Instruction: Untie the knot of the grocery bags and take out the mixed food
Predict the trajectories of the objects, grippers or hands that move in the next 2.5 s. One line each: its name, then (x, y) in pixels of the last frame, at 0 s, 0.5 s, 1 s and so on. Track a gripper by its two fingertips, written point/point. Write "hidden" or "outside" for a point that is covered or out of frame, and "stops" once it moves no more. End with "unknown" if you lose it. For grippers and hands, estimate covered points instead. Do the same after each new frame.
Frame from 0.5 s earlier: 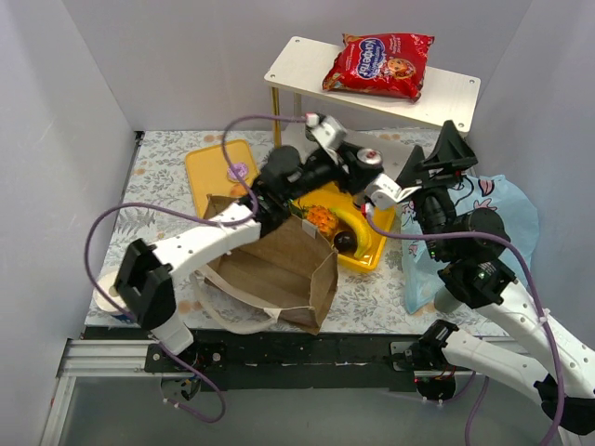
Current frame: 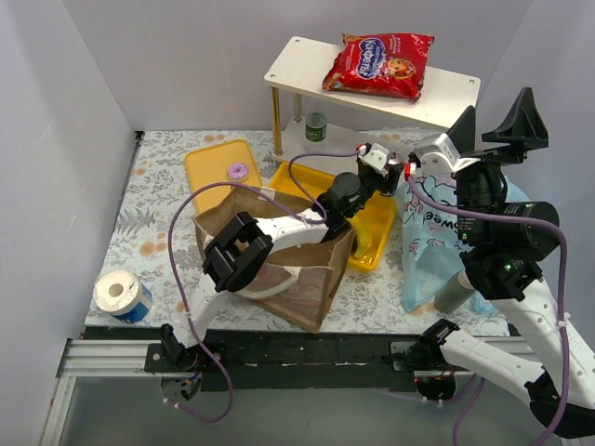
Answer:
drink can: (390, 174) (387, 162) (386, 156) stops
brown paper bag: (275, 257) (279, 253) (281, 251) (279, 255) (270, 271) (259, 278)
robot's left gripper: (388, 154)/(405, 164) (388, 132)/(406, 140) (380, 138)/(396, 146) (375, 134)/(404, 149) (358, 142)/(388, 163) (341, 143)/(372, 169)
robot's right gripper: (469, 104)/(520, 86) (461, 122)/(506, 105) (466, 123)/(512, 106) (457, 126)/(499, 108) (449, 128)/(490, 109) (427, 140)/(463, 116)

